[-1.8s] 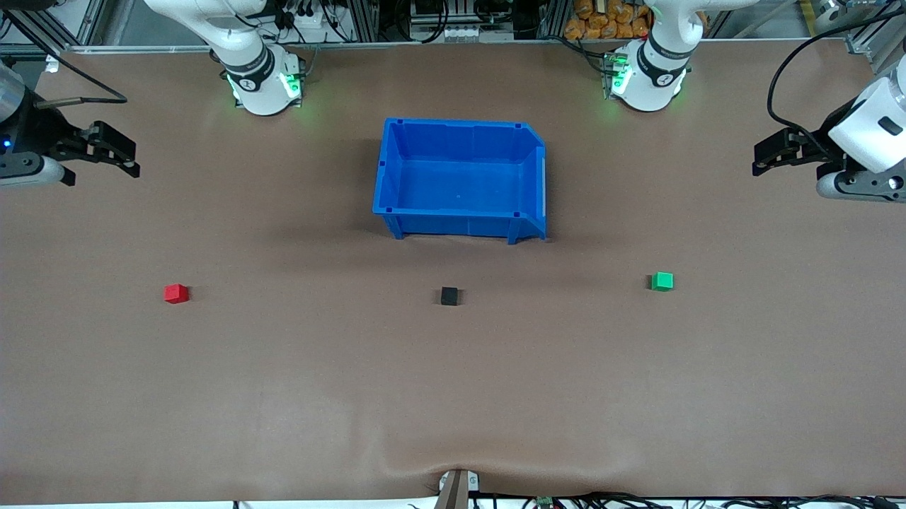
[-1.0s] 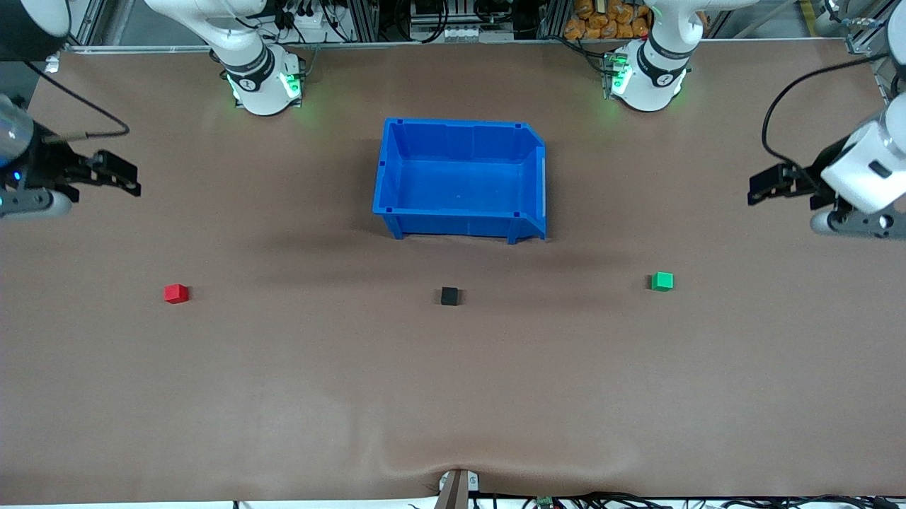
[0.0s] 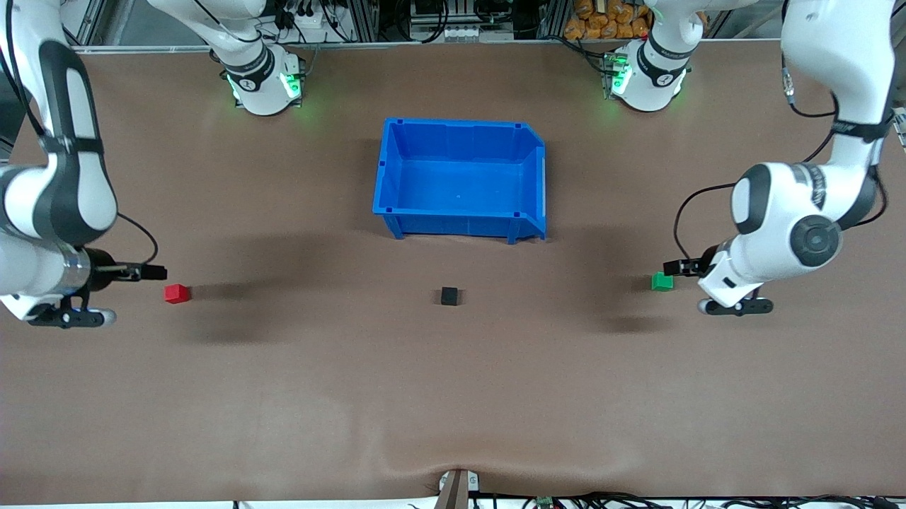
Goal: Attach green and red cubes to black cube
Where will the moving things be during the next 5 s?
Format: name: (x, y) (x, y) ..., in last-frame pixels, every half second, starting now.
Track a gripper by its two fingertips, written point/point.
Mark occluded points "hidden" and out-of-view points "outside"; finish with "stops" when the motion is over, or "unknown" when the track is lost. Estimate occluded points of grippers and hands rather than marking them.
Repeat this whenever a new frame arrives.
red cube: (176, 294) (176, 294) (176, 294) (176, 294) (199, 292) (253, 289) (321, 291) (389, 294) (429, 294) stops
green cube: (662, 281) (662, 281) (662, 281) (662, 281) (662, 291) (659, 311) (629, 318) (600, 325) (567, 325) (536, 320) (504, 309)
robot's left gripper: (671, 275)/(711, 274) (652, 291)/(689, 291) (651, 291)/(688, 292) (651, 286)/(681, 287) (661, 296)/(676, 294) (661, 318)/(674, 309) (648, 321)/(656, 308) (602, 335)/(605, 319) (573, 333)/(573, 316) (540, 329)/(540, 313) (508, 313)/(506, 298)
robot's right gripper: (121, 273)/(163, 274) (144, 302)/(182, 302) (152, 306)/(185, 303) (167, 296)/(187, 294) (177, 298)/(192, 299) (250, 282)/(263, 293) (368, 279)/(375, 295) (418, 286)/(422, 302) (427, 288)/(430, 303) (429, 281)/(434, 308) (375, 287)/(386, 326)

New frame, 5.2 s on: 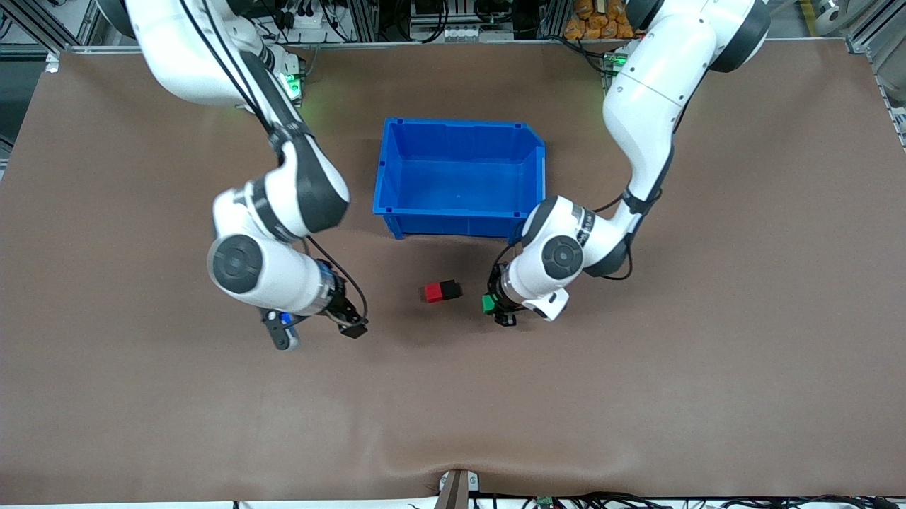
green cube: (490, 303) (477, 297) (464, 288) (464, 288) (463, 286) (463, 282) (465, 289) stops
robot's left gripper: (494, 308)/(491, 293) (481, 304)/(477, 289) (470, 295)/(467, 280) (469, 293)/(465, 279) (467, 292)/(464, 278) (470, 291)/(464, 266) (507, 327)/(499, 290) (579, 359)/(581, 315) (716, 334)/(733, 291) (742, 247)/(783, 221) (751, 190)/(811, 188)
robot's right gripper: (343, 284)/(363, 321) (209, 272)/(250, 288) (104, 203)/(160, 196) (108, 192)/(163, 180) (62, 178)/(126, 166) (20, 164)/(87, 158) (16, 159)/(81, 154) (18, 158)/(83, 153) (16, 158)/(82, 152) (17, 158)/(82, 153) (21, 162)/(85, 163)

